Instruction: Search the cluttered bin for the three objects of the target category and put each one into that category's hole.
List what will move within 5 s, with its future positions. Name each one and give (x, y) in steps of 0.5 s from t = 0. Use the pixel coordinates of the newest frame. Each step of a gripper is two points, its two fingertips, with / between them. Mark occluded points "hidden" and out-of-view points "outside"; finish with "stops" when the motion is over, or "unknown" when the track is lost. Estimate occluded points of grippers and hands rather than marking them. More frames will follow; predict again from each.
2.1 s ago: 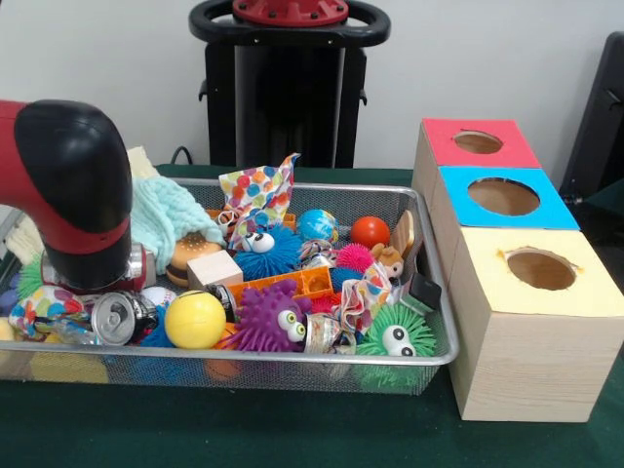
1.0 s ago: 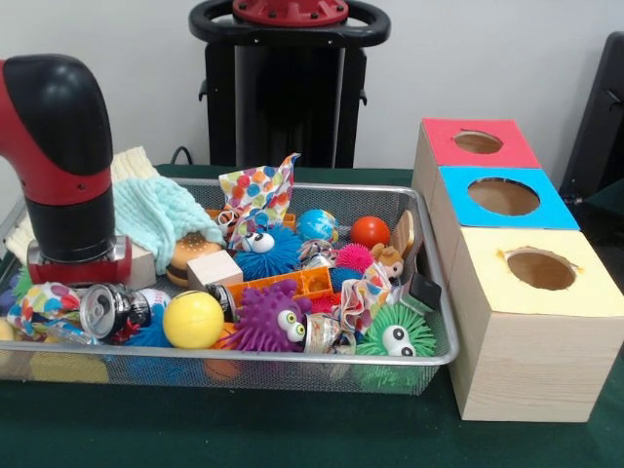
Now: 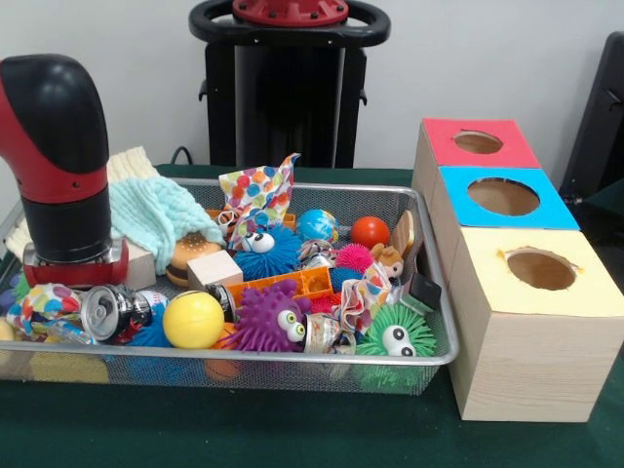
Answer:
polka-dot cloth: (47, 311) (49, 308) (53, 303) (57, 297) (61, 292) stops
wooden cube: (132, 265) (132, 265) (131, 265) (131, 263) (127, 259) (129, 250) (131, 249) (131, 249) (131, 249) (131, 246) (131, 240)
light blue knitted cloth: (159, 220) (159, 220) (158, 220) (157, 220) (156, 218) (151, 209) stops
white baseball: (150, 312) (149, 310) (150, 306) (152, 300) stops
gripper: (111, 335)/(74, 338) (110, 334)/(74, 337) (114, 329)/(77, 332) (120, 318)/(84, 321) (136, 299)/(102, 302) (149, 274)/(116, 277) (150, 272)/(117, 276) stops

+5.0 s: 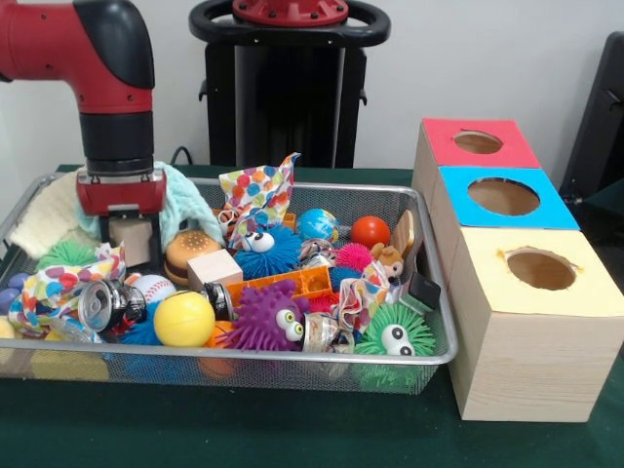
wooden cube: (131, 240) (139, 241) (132, 241) (133, 243) (131, 238) (124, 260) stops
light blue knitted cloth: (150, 206) (150, 207) (149, 206) (149, 206) (149, 205) (148, 220) stops
gripper: (149, 267)/(116, 270) (154, 247)/(120, 250) (144, 247)/(111, 249) (141, 251)/(113, 253) (133, 247)/(110, 248) (100, 220)/(100, 220) (91, 199)/(91, 199) (138, 219)/(138, 219) (164, 249)/(151, 250) (163, 255)/(124, 256) (133, 262)/(96, 263)

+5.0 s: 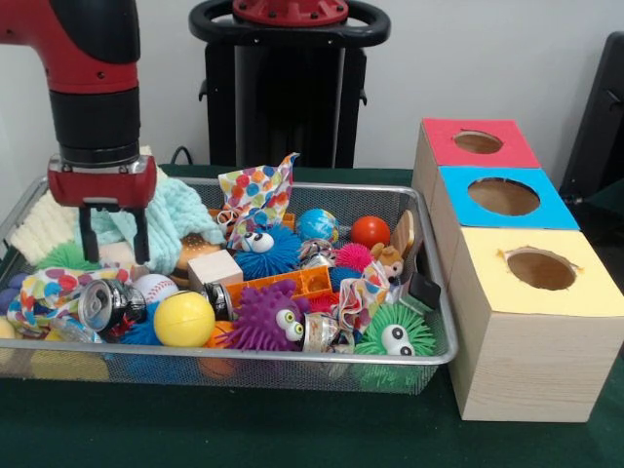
yellow ball: (184, 320) (184, 320) (184, 320) (184, 320) (184, 320) (185, 320) (187, 320) (180, 323) (176, 324) (174, 325) (168, 327)
white baseball: (154, 296) (155, 296) (155, 296) (157, 296) (159, 295) (160, 295) (159, 294) (161, 293) (162, 293) (163, 293) (166, 289)
gripper: (126, 266)/(89, 265) (68, 296)/(31, 294) (31, 315)/outside (48, 315)/(6, 311) (90, 300)/(45, 297) (151, 305)/(106, 303) (162, 313)/(118, 311) (143, 326)/(99, 324) (140, 326)/(96, 323) (134, 339)/(91, 337) (111, 347)/(70, 344)

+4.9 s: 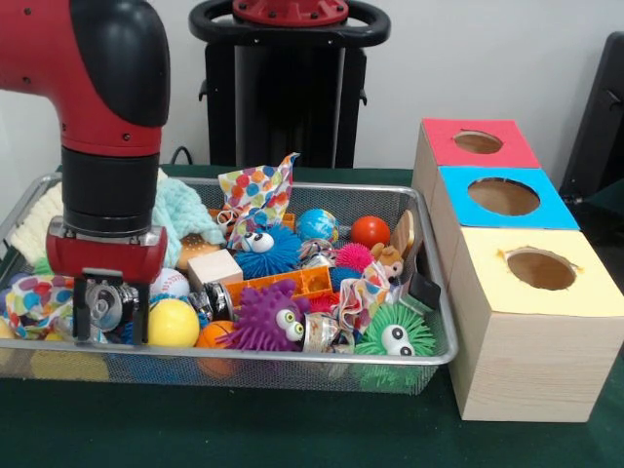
crushed black soda can: (113, 306) (115, 300) (119, 291) stops
polka-dot cloth: (55, 296) (50, 290) (49, 283) stops
yellow ball: (171, 327) (151, 325) (134, 321) stops
gripper: (127, 343)/(84, 340) (88, 362)/(49, 358) (86, 364)/(47, 360) stops

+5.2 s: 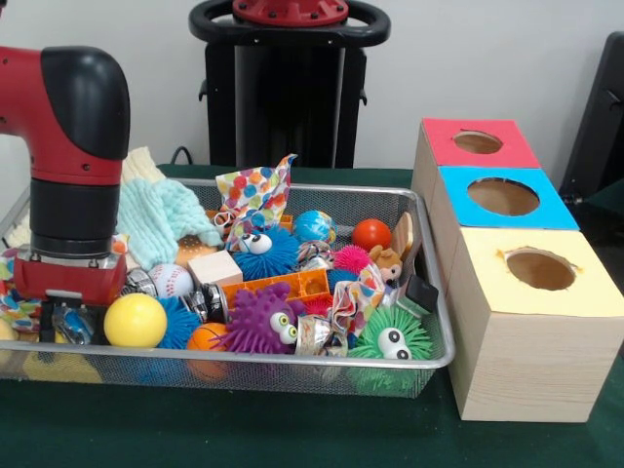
polka-dot cloth: (49, 283) (49, 283) (50, 282) (52, 279) (53, 274) (54, 268) stops
crushed clear bottle with blue label: (75, 325) (75, 325) (77, 324) (81, 318) (95, 302) (109, 274) (120, 253) (125, 249) stops
yellow ball: (136, 321) (137, 322) (137, 321) (129, 321) (125, 322) (109, 331) (95, 338) stops
gripper: (85, 366)/(51, 364) (85, 366)/(51, 363) (86, 364)/(54, 362) (85, 357)/(62, 355) (86, 330)/(86, 330) (87, 294)/(87, 294) (93, 265)/(93, 265) (103, 247)/(103, 247) (126, 229)/(126, 229) (152, 247)/(152, 247) (185, 287)/(175, 287)

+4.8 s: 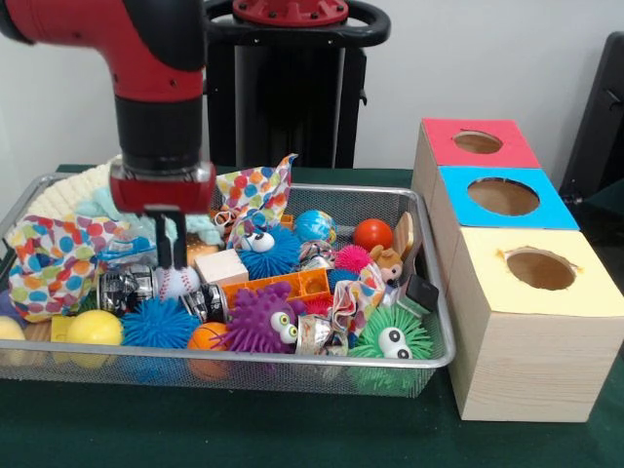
crushed black soda can: (128, 289) (121, 290) (112, 291) (110, 291) (114, 293) (116, 293) (116, 293) (116, 293) (114, 293) (94, 293) (97, 293)
polka-dot cloth: (58, 265) (56, 265) (52, 265) (50, 264) (55, 265) (57, 265) (57, 265) (57, 265) (55, 265) (43, 264) (46, 263)
gripper: (169, 268)/(169, 268) (189, 288)/(153, 288) (167, 288)/(131, 288) (169, 291)/(134, 291) (170, 275)/(134, 274) (163, 231)/(125, 229) (150, 216)/(109, 213) (182, 245)/(141, 242) (174, 293)/(137, 292) (106, 294)/(70, 290) (111, 270)/(72, 265)

